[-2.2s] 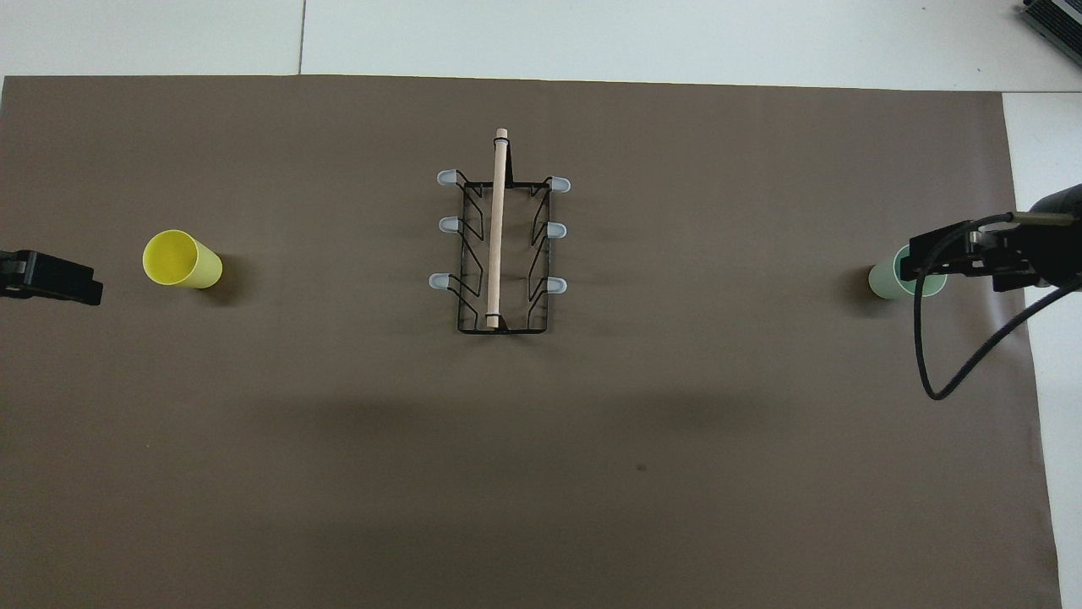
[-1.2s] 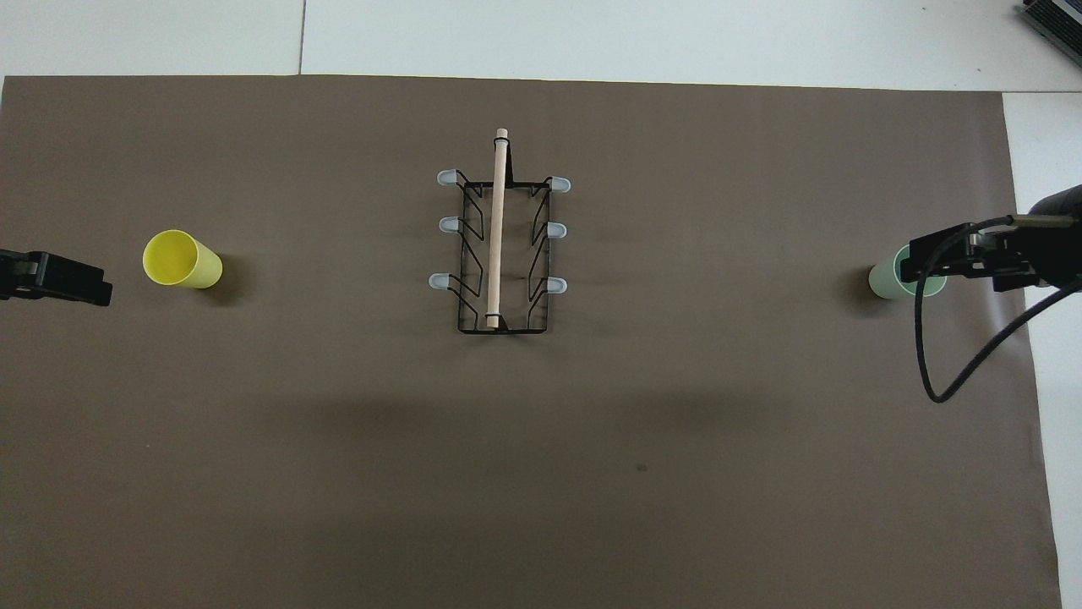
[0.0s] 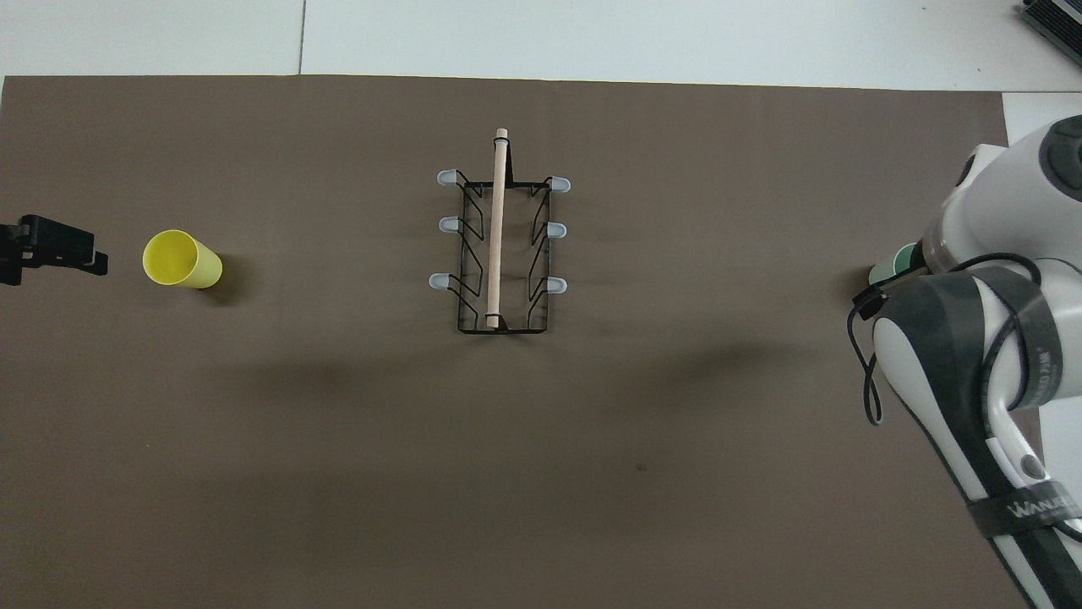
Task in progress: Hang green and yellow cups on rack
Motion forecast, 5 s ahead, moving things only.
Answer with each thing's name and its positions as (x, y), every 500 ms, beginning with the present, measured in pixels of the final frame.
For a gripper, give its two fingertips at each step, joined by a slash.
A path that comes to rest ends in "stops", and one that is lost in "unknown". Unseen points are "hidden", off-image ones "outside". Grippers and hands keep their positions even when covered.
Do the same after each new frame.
yellow cup: (181, 261) (181, 261) (181, 261) (181, 261) (181, 261) (181, 261) (185, 257) (189, 254) (190, 255) (193, 255) (199, 248)
robot's left gripper: (97, 265)/(16, 275) (94, 226)/(34, 268) (97, 202)/(59, 263) (94, 183)/(75, 247) (94, 188)/(102, 249) (115, 213)/(125, 270) (139, 236)/(160, 286) (172, 235)/(200, 282) (174, 238)/(206, 285) (191, 232)/(226, 278) (208, 228)/(235, 265)
robot's right gripper: (951, 278)/(876, 305) (954, 262)/(903, 319) (965, 252)/(941, 322) (946, 239)/(951, 308) (896, 240)/(912, 301) (871, 239)/(884, 299) (851, 241)/(864, 297) (861, 240)/(880, 294) (863, 244)/(886, 296) stops

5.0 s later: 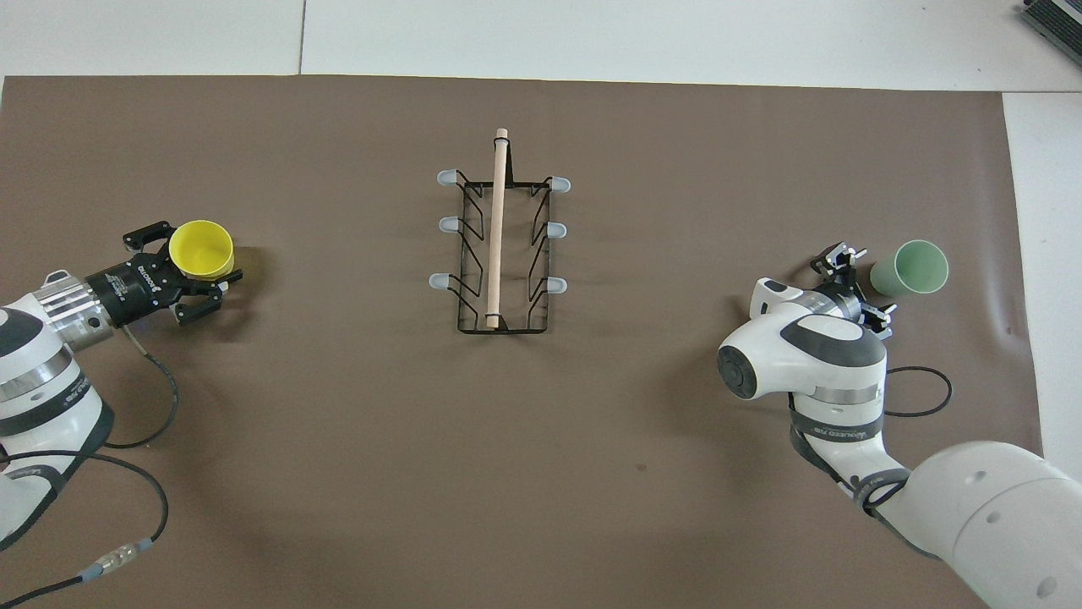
yellow cup: (201, 250) (174, 221) (151, 185) (134, 157) (214, 191) (321, 224) (377, 220) (418, 241) (438, 269) (444, 283) (447, 289)
green cup: (911, 269) (911, 269) (914, 271) (918, 274) (924, 276) (926, 276) (923, 272) hidden (831, 279) (811, 274) (783, 270)
robot's left gripper: (207, 228)/(237, 269) (183, 199)/(211, 235) (131, 142)/(165, 182) (135, 120)/(163, 172) (253, 160)/(244, 212) (350, 195)/(313, 229) (400, 191)/(358, 207) (443, 216)/(402, 225) (469, 250)/(430, 258) (469, 261)/(432, 271) (470, 270)/(410, 290)
robot's right gripper: (862, 252)/(889, 302) (864, 254)/(892, 304) (884, 256)/(910, 307) (896, 255)/(919, 307) (908, 260)/(925, 296) (905, 259)/(921, 295) (898, 256)/(904, 297) (855, 260)/(850, 303) (813, 255)/(797, 299) (785, 244)/(766, 290) (763, 239)/(740, 287)

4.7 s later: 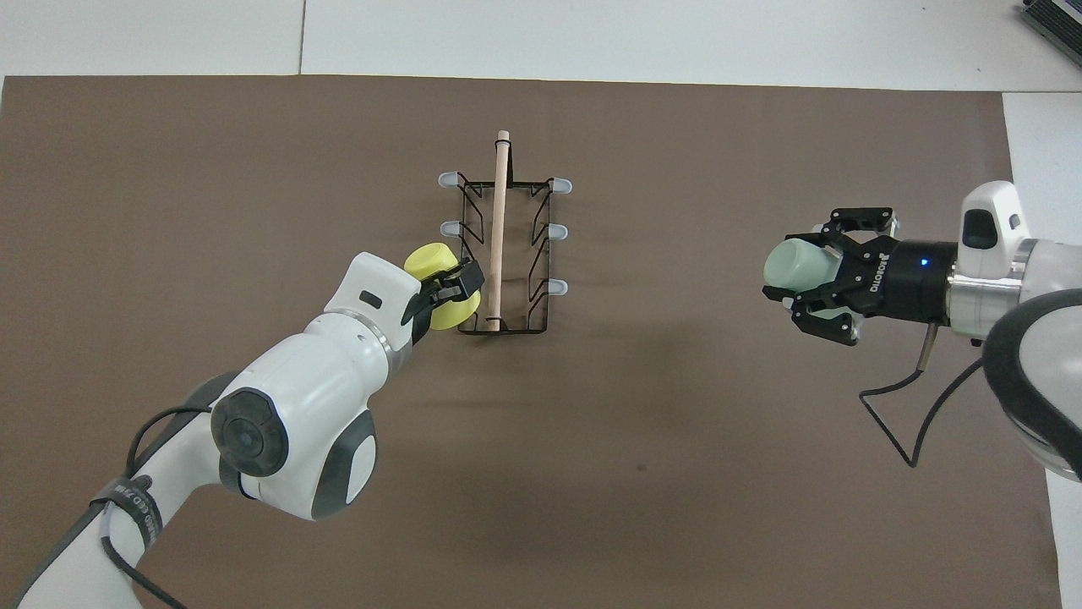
green cup: (805, 272) (750, 271) (623, 281) (594, 279) (561, 276) (544, 279) (542, 281) (544, 285) stops
robot's left gripper: (471, 264)/(423, 278) (450, 262)/(387, 284) (321, 229)/(250, 239) (192, 216)/(104, 205) (122, 240)/(28, 223) (113, 267)/(19, 250) (108, 269)/(14, 253) (103, 278)/(10, 264) (104, 283)/(12, 269) (110, 279)/(16, 273) (113, 279)/(19, 273)
robot's right gripper: (782, 244)/(763, 290) (743, 230)/(719, 279) (612, 244)/(580, 288) (576, 244)/(545, 284) (547, 242)/(515, 281) (537, 247)/(508, 284) (538, 247)/(510, 283) (545, 252)/(512, 294) (549, 260)/(512, 308) (566, 269)/(528, 315) (586, 275)/(545, 322)

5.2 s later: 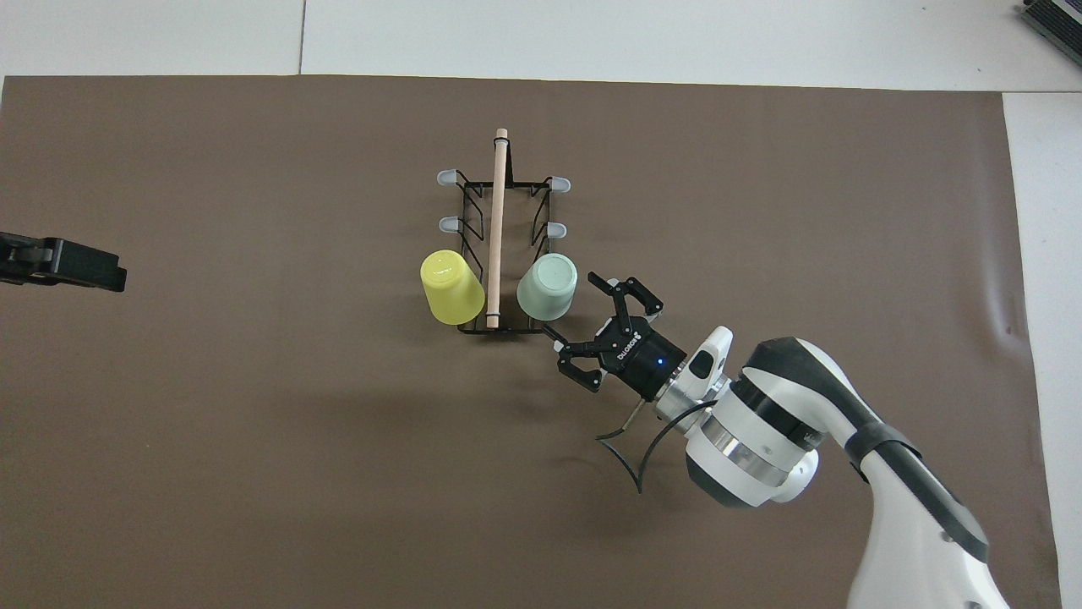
robot's right gripper: (590, 281)/(549, 328) (630, 307)/(584, 351) (669, 316)/(617, 361) (727, 236)/(684, 294) (808, 173)/(784, 239) (861, 190)/(846, 267) (883, 245)/(855, 309) (946, 278)/(895, 325) (999, 328)/(929, 358) (993, 284)/(916, 300) (999, 291)/(914, 297)

